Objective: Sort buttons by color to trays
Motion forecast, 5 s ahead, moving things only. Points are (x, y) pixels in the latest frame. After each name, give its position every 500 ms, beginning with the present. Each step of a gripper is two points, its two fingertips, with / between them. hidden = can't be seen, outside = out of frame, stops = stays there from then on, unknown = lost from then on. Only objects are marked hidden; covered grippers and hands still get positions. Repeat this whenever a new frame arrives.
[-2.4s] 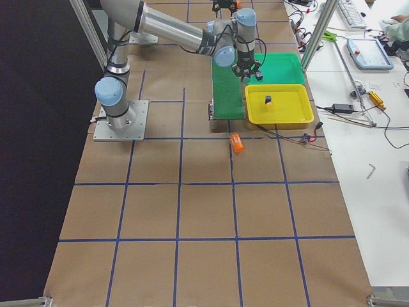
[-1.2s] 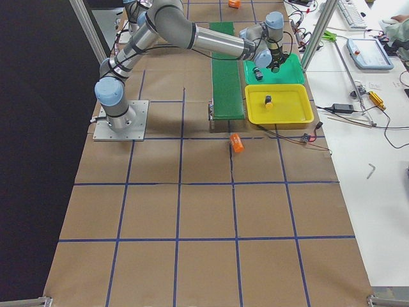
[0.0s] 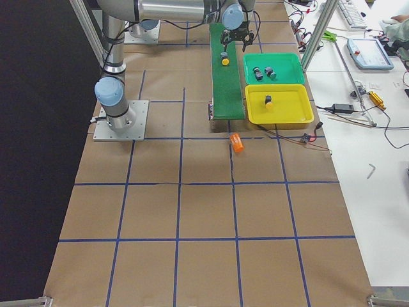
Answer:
yellow push button: (225, 59) (225, 65) (226, 71) (227, 77) (227, 82) (227, 87) (253, 87) (273, 89) (276, 96) (279, 102) (279, 102)
orange cylinder: hidden hidden hidden hidden hidden (219, 27) (221, 34) (223, 40) hidden hidden hidden
robot's left gripper: (235, 4)/(231, 7) (236, 1)/(231, 3) (234, 10)/(227, 11) (227, 25)/(219, 25) (222, 31)/(215, 30) (225, 29)/(213, 29) (221, 14)/(208, 16) (215, 0)/(205, 5) outside/(205, 2) outside/(206, 1) outside
robot's right gripper: (226, 51)/(243, 51) (221, 56)/(237, 58) (219, 67)/(235, 67) (216, 75)/(232, 75) (219, 85)/(231, 85) (227, 89)/(235, 88) (249, 85)/(257, 83) (272, 92)/(279, 91) (275, 98)/(285, 95) (257, 83)/(275, 81) (234, 70)/(251, 70)

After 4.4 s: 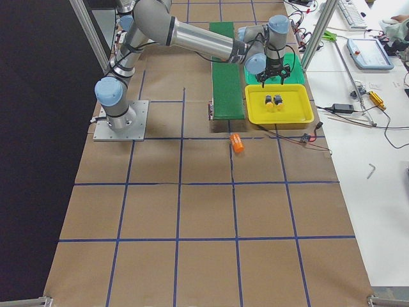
orange cylinder: hidden hidden hidden (225, 70) (225, 77) (226, 83) (226, 90) (227, 97) (228, 103) (224, 115) (220, 128)
robot's left gripper: outside/(205, 1) outside outside stops
robot's right gripper: (263, 87)/(280, 85) (239, 71)/(256, 72) (219, 67)/(236, 67) (217, 62)/(235, 61) (222, 53)/(239, 56) (223, 40)/(233, 50) (211, 41)/(213, 54) (210, 41)/(211, 54) (213, 36)/(213, 49) (217, 36)/(217, 48) (219, 37)/(219, 49)

